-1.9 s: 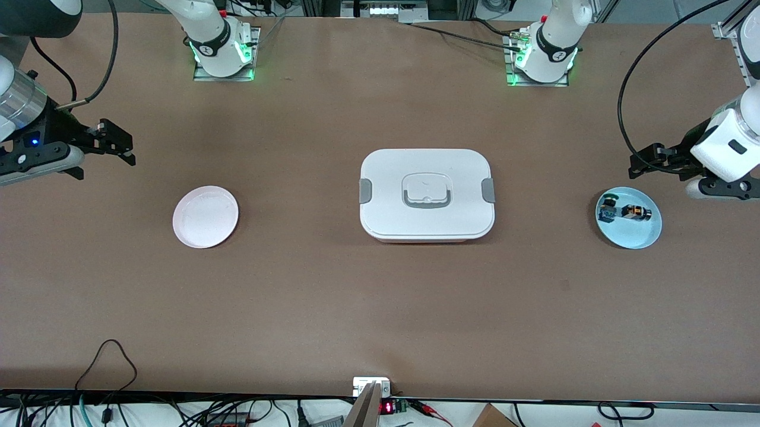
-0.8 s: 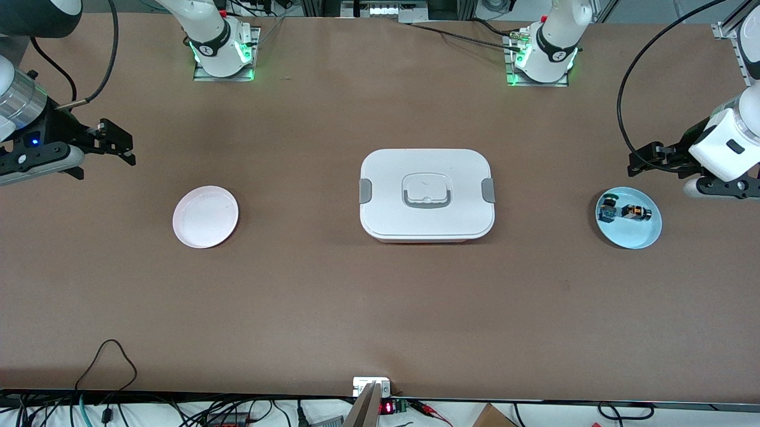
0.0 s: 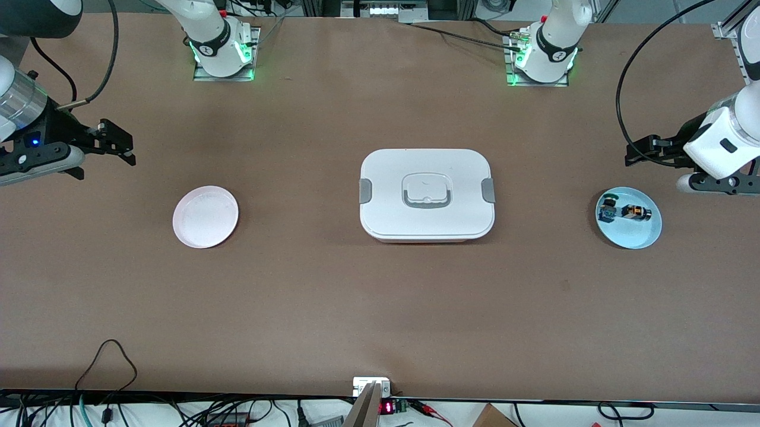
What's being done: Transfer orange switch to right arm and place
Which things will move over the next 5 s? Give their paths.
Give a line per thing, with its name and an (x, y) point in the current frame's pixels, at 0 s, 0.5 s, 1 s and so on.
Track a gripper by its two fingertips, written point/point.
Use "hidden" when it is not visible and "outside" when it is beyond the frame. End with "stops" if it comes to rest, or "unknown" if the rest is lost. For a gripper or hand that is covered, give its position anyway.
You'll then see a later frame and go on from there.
orange and black switch: (636, 213) (636, 213) (636, 213) (636, 213) (636, 213) (636, 213) (636, 213) (636, 213) (636, 213) (645, 215) (657, 217)
robot's left gripper: (627, 162)/(673, 164) (623, 164)/(668, 166) (638, 189)/(682, 197) (641, 206)/(679, 214) (634, 208)/(668, 215) (626, 214)/(659, 221) (623, 213)/(654, 220) (620, 212)/(651, 219) (621, 212)/(648, 218) (626, 217)/(650, 222) (646, 219)/(671, 228)

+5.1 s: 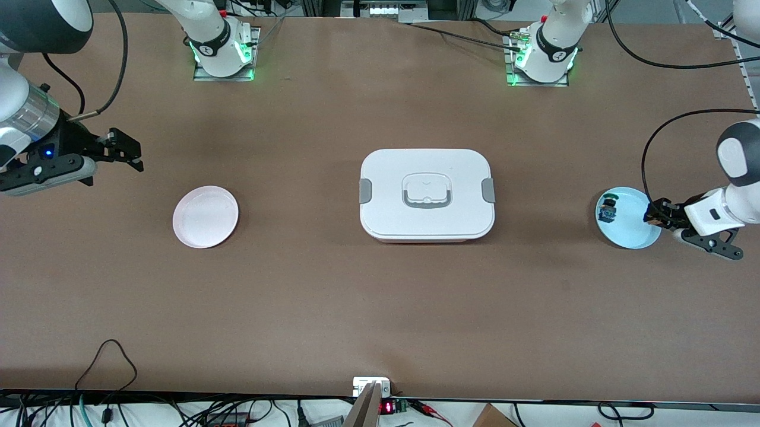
orange and black switch: (658, 217) (606, 207) (542, 191) (480, 181) (421, 173) (367, 166) (362, 165) stops
robot's left gripper: (646, 218)/(671, 228) (595, 204)/(608, 221) (542, 176)/(541, 202) (476, 150)/(465, 181) (398, 152)/(391, 185) (364, 150)/(359, 183) (358, 147)/(353, 180) stops
robot's right gripper: (93, 181)/(139, 168) (102, 193)/(147, 181) (139, 182)/(177, 165) (230, 180)/(244, 165) (305, 194)/(312, 186) (353, 181)/(362, 173) (353, 172)/(361, 166) (352, 160)/(359, 154) (357, 159)/(362, 154) (364, 157)/(367, 155) (364, 157)/(366, 155)

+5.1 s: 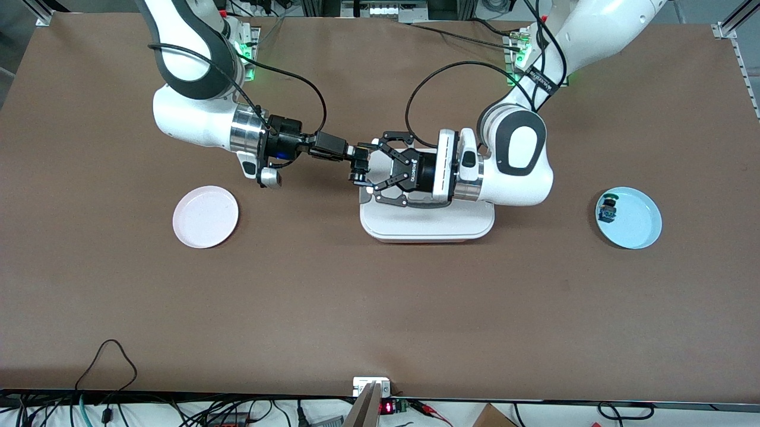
orange and black switch: (359, 165) (322, 173) (277, 180) (205, 188) (191, 203) (200, 207) (209, 211) stops
robot's left gripper: (357, 148)/(353, 182) (364, 147)/(360, 192) (381, 145)/(375, 190) (416, 147)/(411, 188) (474, 159)/(480, 197) (522, 171)/(544, 207) (572, 167)/(614, 189) (610, 192)/(658, 196) (612, 157)/(659, 158) stops
robot's right gripper: (363, 157)/(366, 155) (345, 165)/(347, 163) (277, 174)/(281, 170) (195, 181)/(204, 178) (182, 199)/(193, 197) (199, 210)/(210, 209) (206, 211)/(217, 210) (208, 212)/(219, 211) (187, 220)/(217, 216) (152, 204)/(190, 197) (115, 176)/(158, 167)

